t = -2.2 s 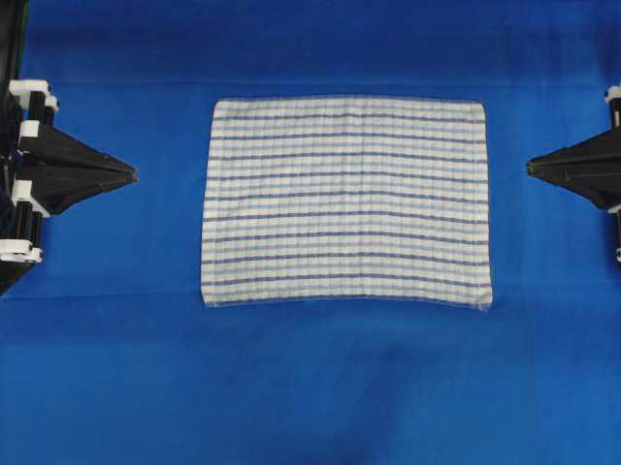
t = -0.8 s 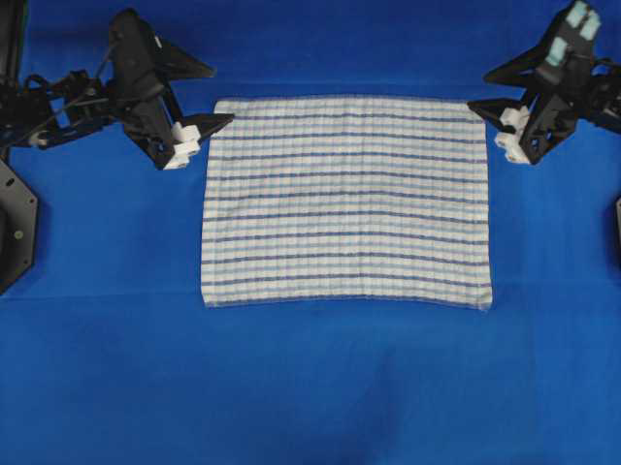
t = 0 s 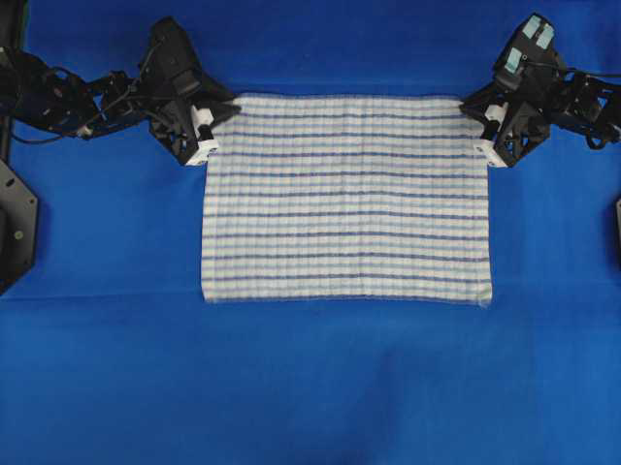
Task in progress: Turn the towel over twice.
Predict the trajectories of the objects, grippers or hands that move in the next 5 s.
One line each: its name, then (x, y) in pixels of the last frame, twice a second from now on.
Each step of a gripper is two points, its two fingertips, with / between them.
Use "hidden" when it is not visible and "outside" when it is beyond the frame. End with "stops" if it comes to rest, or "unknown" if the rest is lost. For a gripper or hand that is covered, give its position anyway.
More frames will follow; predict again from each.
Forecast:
blue-striped white towel: (346, 199) (352, 160) (357, 122) (362, 83) (363, 66) (359, 127) (354, 195) (353, 208) (351, 222) (350, 228) (350, 228)
robot's left gripper: (227, 93)/(233, 105) (227, 89)/(229, 94) (237, 34)/(239, 39) outside (219, 19)/(221, 25) (233, 160)/(233, 167) (234, 243)/(233, 248) (229, 292)/(228, 297) (242, 283)/(234, 329) (246, 233)/(241, 291) (246, 140)/(249, 197)
robot's right gripper: (463, 114)/(473, 99) (464, 103)/(473, 88) (480, 51)/(491, 34) (521, 5)/outside (528, 35)/(539, 12) (483, 169)/(486, 146) (474, 249)/(475, 229) (479, 304)/(479, 284) (481, 320)/(484, 271) (471, 288)/(471, 233) (477, 177)/(494, 126)

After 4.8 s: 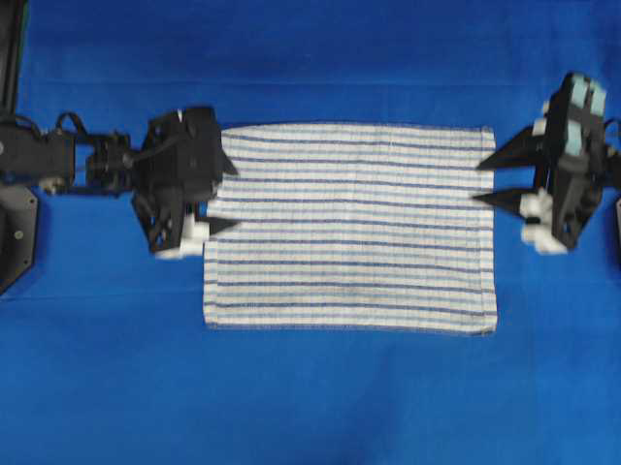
blue-striped white towel: (350, 228) (350, 228) (350, 228) (350, 228) (350, 228) (339, 172) (341, 86) (346, 29) (351, 28) (343, 126) (338, 160)
robot's left gripper: (248, 171)/(248, 228) (236, 102)/(245, 156) (233, 92)/(246, 139) (233, 118)/(237, 133) (225, 129)/(227, 135) (217, 77)/(220, 84) outside outside outside/(219, 4) (209, 164)/(209, 172) (202, 235)/(202, 242)
robot's right gripper: (473, 211)/(483, 157) (482, 154)/(505, 110) (475, 149)/(498, 109) (475, 151)/(492, 122) (476, 140)/(485, 125) (462, 74)/(472, 57) outside outside outside (491, 151)/(499, 130) (477, 240)/(481, 221)

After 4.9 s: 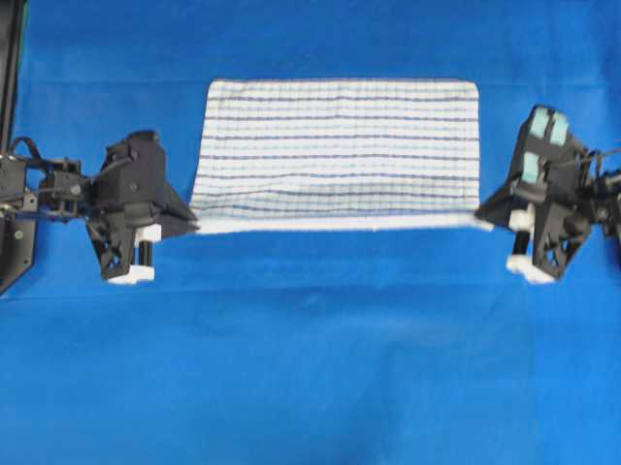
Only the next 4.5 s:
blue-striped white towel: (339, 155) (335, 179) (332, 191) stops
robot's left gripper: (203, 223)/(203, 230) (204, 259)/(203, 266) (205, 256)/(202, 279) (217, 236)/(208, 297) (189, 186)/(182, 253) (119, 151)/(113, 222) (102, 162)/(98, 229) stops
robot's right gripper: (478, 225)/(483, 206) (474, 272)/(478, 252) (465, 294)/(476, 247) (464, 277)/(477, 223) (499, 218)/(511, 152) (558, 174)/(574, 111) (558, 183)/(575, 131) (550, 194)/(563, 147) stops

